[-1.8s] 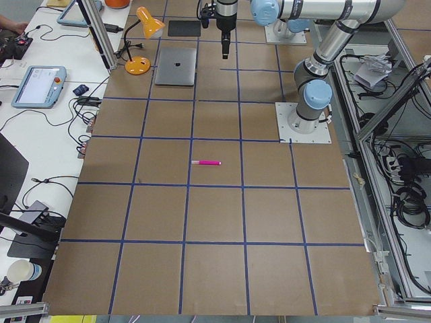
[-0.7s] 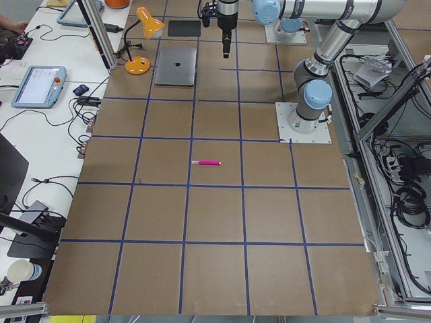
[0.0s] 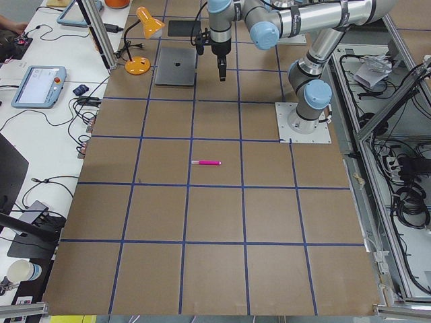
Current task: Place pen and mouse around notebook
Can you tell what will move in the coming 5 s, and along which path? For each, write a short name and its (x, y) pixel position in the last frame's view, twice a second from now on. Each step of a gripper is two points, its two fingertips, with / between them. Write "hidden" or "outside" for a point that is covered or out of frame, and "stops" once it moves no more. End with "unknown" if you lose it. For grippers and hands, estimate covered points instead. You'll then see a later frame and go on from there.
pink pen: (206, 163) (206, 163) (206, 163) (206, 163) (206, 163) (206, 163) (206, 163) (205, 163) (203, 156) (198, 132) (194, 108)
white computer mouse: hidden hidden hidden (214, 7) (214, 6) (214, 5) (205, 9) (195, 14) (187, 19) (185, 23) (183, 26)
left gripper: outside outside outside (213, 9)/(213, 4) (212, 9)/(212, 3) (212, 8)/(212, 2) (203, 11)/(203, 6) (192, 16)/(192, 11) (183, 21)/(184, 16) (182, 24)/(182, 18) (180, 26)/(181, 20)
right gripper: (223, 81)/(222, 74) (218, 107)/(218, 100) (213, 134)/(213, 126) (208, 161)/(209, 152) (206, 165)/(207, 156) (204, 169)/(205, 159) (204, 168)/(204, 161) (204, 166)/(204, 161) (203, 158)/(202, 155) (199, 133)/(197, 131) (196, 109)/(193, 107)

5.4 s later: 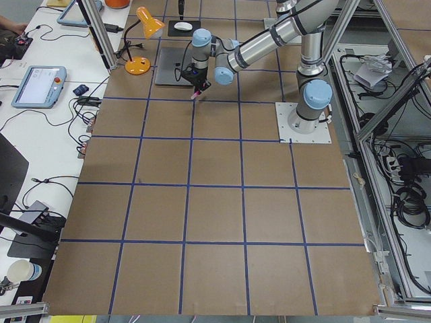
pink pen: (199, 91) (203, 81) (207, 72) (208, 67) stops
right gripper: (201, 91)/(198, 90) (205, 82)/(202, 81) (209, 72)/(206, 72) (210, 68)/(206, 67) (210, 68)/(205, 67) (213, 69)/(205, 67) (212, 69)/(201, 64) (208, 69)/(201, 63) (204, 68)/(201, 62) (204, 67)/(203, 61) (210, 66)/(209, 60)

